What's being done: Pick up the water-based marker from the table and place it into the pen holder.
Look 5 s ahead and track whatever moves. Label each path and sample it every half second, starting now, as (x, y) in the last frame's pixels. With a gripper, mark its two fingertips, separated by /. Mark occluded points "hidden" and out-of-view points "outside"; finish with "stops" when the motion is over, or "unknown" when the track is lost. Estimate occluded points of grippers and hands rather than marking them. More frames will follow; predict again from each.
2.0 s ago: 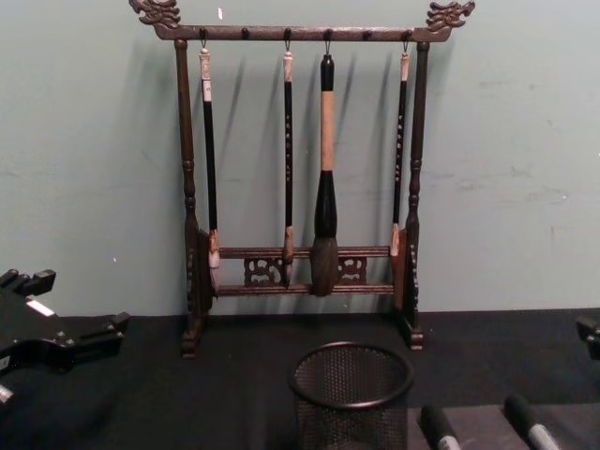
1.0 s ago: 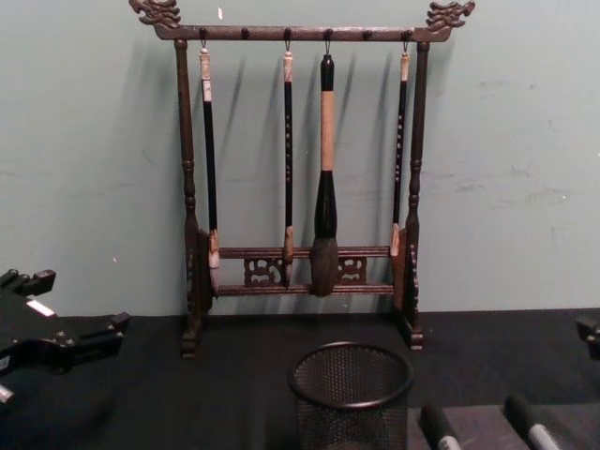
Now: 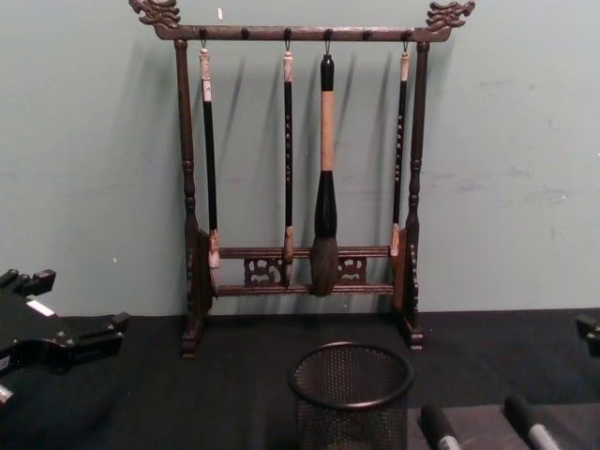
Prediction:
robot's right gripper: (586, 325)/outside (571, 319)/outside (540, 325)/outside (513, 357)/(578, 332) (500, 394)/(565, 369) (501, 416)/(566, 390) (499, 432)/(565, 405) (499, 444)/(564, 418) (500, 445)/(562, 419) (515, 437)/(546, 424) (524, 433)/(540, 426)

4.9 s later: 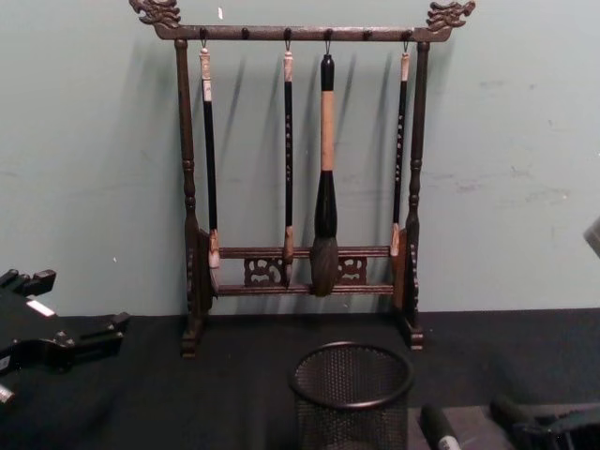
black and silver marker: (547, 448) (547, 408) (538, 314) (481, 271) (410, 248) (346, 253) (323, 288) (333, 324) (344, 359) (345, 383) (337, 386)
robot's right gripper: (525, 434)/(541, 427) (518, 384)/(534, 378) (505, 293)/(520, 287) (452, 246)/(466, 239) (383, 223)/(397, 216) (311, 224)/(325, 218) (285, 264)/(299, 256) (286, 289)/(301, 281) (286, 290)/(302, 281) (268, 298)/(315, 272) (263, 302)/(321, 269)

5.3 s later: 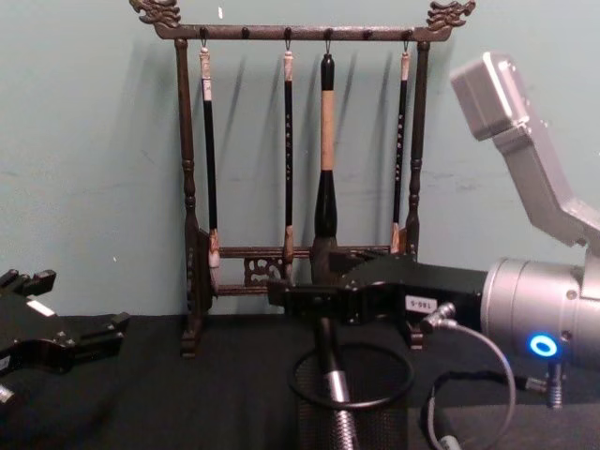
robot's right gripper: (274, 289)/(333, 259) (342, 243)/(401, 218) (409, 270)/(468, 247) (430, 352)/(489, 323) (422, 397)/(480, 364) (417, 430)/(475, 394) (416, 444)/(474, 408) outside/(473, 416) outside/(474, 418) (423, 448)/(464, 422) (439, 439)/(454, 430)

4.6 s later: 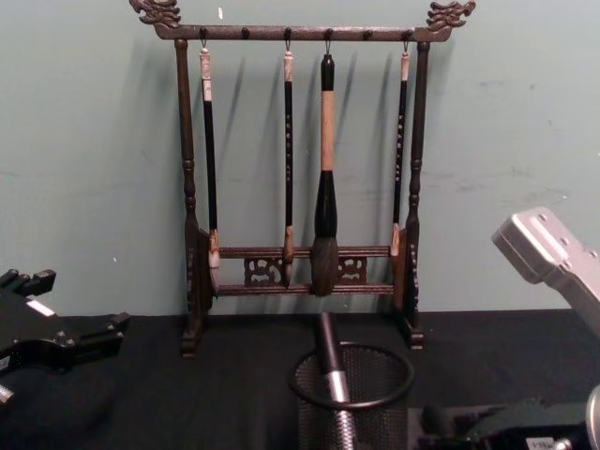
black and silver marker: (337, 386) (337, 386) (337, 386) (337, 386) (337, 386) (337, 386) (337, 386) (337, 386) (337, 386) (330, 377) (324, 370)
black and silver marker: (451, 448) (455, 448) (464, 422) (475, 328) (431, 285) (386, 253) (348, 269) (328, 291) (325, 298) (342, 348) (354, 381)
robot's right gripper: (426, 446)/(462, 424) (439, 439)/(453, 430) (437, 420)/(452, 412) (435, 304)/(450, 299) (408, 236)/(423, 232) (351, 220)/(366, 215) (308, 237)/(324, 232) (291, 258)/(306, 253) (288, 267)/(304, 262) (276, 269)/(311, 257) (262, 275)/(326, 253)

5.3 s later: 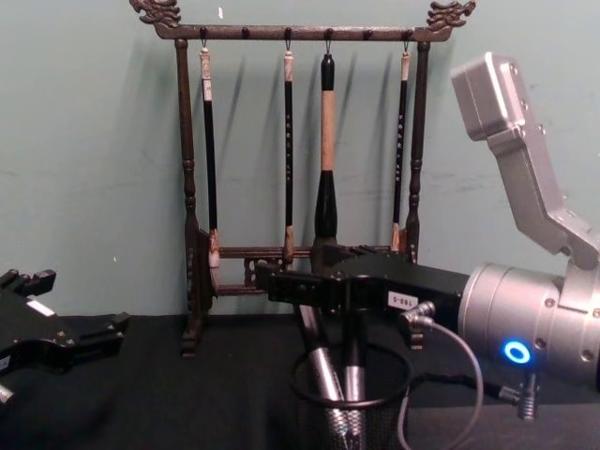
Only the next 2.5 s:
robot's right gripper: (262, 275)/(326, 253) (288, 238)/(352, 220) (383, 193)/(446, 179) (447, 225)/(511, 208) (472, 290)/(536, 267) (470, 308)/(534, 285)

